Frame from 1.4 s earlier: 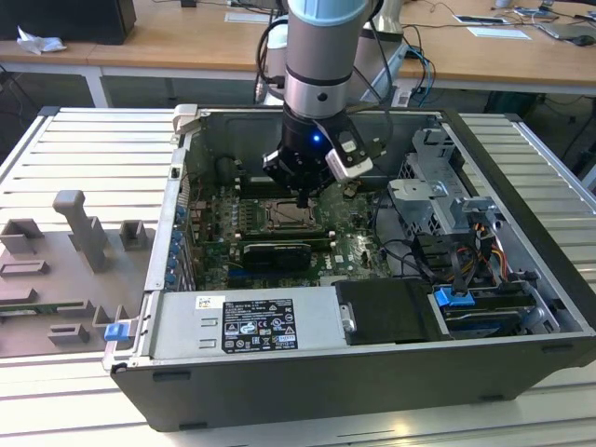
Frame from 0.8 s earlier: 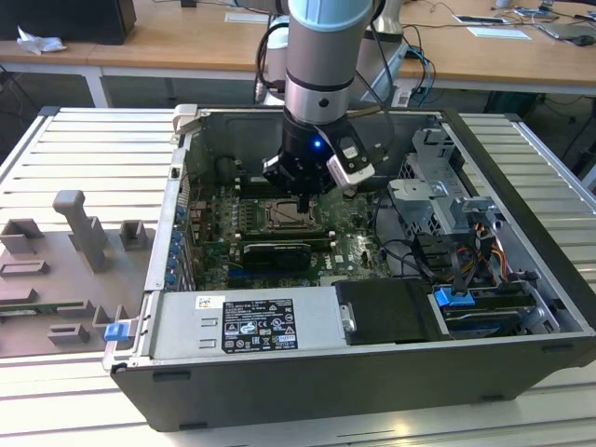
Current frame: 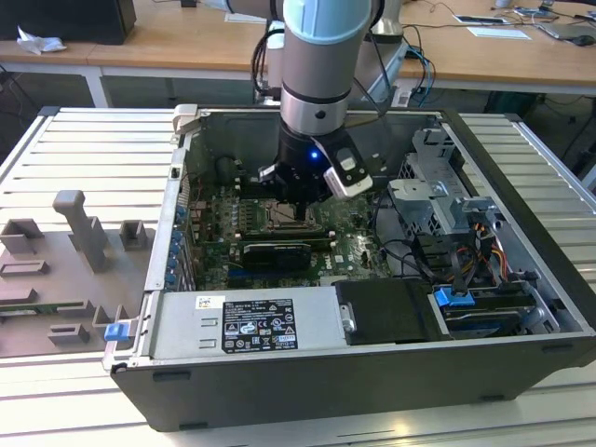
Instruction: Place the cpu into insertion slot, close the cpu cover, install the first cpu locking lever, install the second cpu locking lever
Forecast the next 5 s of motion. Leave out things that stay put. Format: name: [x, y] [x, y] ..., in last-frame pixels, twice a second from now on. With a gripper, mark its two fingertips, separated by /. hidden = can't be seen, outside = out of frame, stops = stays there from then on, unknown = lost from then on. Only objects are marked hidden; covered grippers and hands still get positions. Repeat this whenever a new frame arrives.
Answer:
metal cpu locking lever: [303, 221] [299, 222] [295, 223] [292, 224] [291, 225] [291, 225] [290, 227] stops
gripper: [300, 219]/[300, 219] [280, 224]/[280, 225] [278, 224]/[277, 224] [276, 225]/[275, 225] [273, 226]/[272, 226] [272, 228]/[271, 228] [271, 227]/[270, 227] stops

